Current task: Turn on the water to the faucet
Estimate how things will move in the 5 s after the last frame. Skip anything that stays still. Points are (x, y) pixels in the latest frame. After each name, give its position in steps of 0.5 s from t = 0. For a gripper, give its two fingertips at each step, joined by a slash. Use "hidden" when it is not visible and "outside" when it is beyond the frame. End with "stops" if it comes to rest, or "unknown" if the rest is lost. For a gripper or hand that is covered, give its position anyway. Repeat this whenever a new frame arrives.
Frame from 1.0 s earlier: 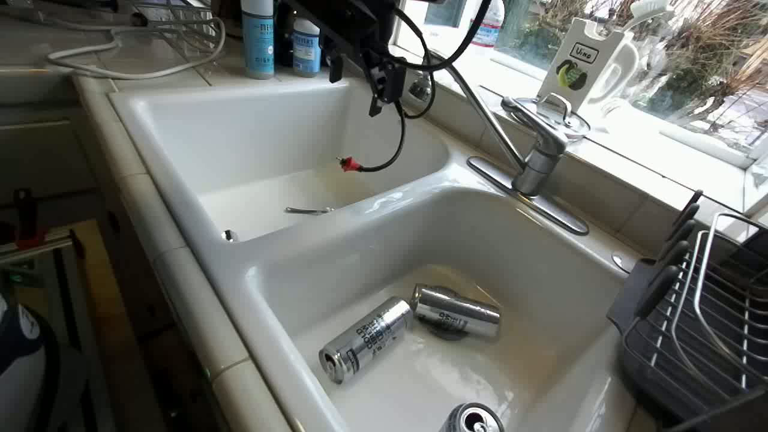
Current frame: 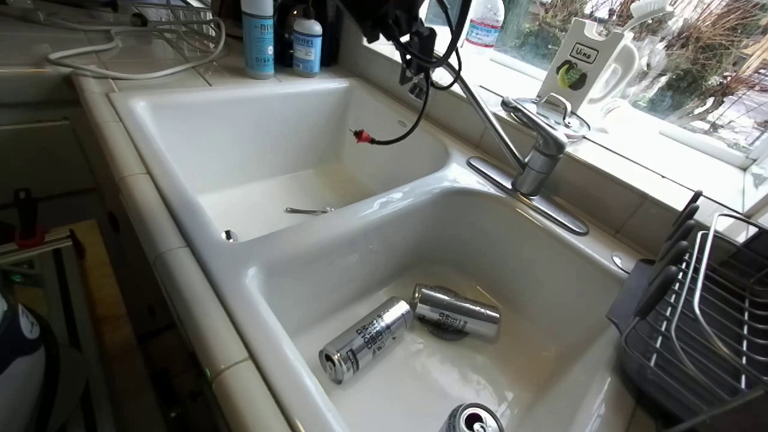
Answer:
gripper: (405, 79)/(374, 41) (473, 44)/outside (491, 100)/(489, 43) (491, 147)/(495, 89) (497, 154)/(509, 88) (485, 131)/(503, 66) (489, 148)/(509, 90) (488, 129)/(514, 69) (493, 139)/(523, 83) (492, 134)/(522, 81) (513, 99)/(552, 42)

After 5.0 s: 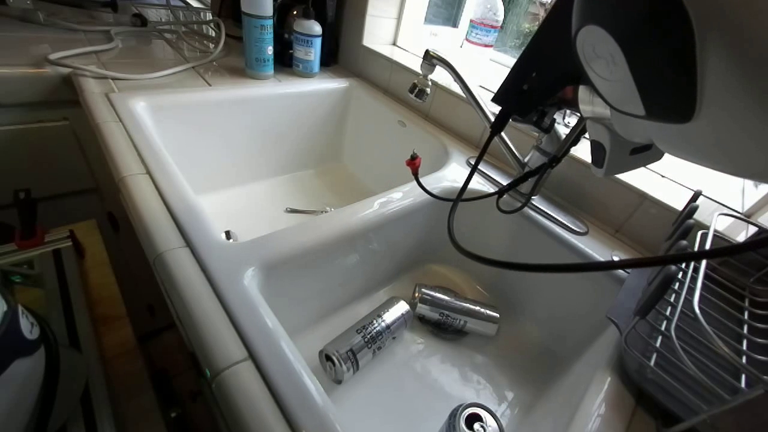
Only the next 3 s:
gripper: (513, 99)/(552, 42) (519, 94)/(561, 34) (526, 87)/(567, 25) (530, 85)/(569, 22) (527, 84)/(564, 20) (507, 80)/(528, 11) (512, 54)/outside

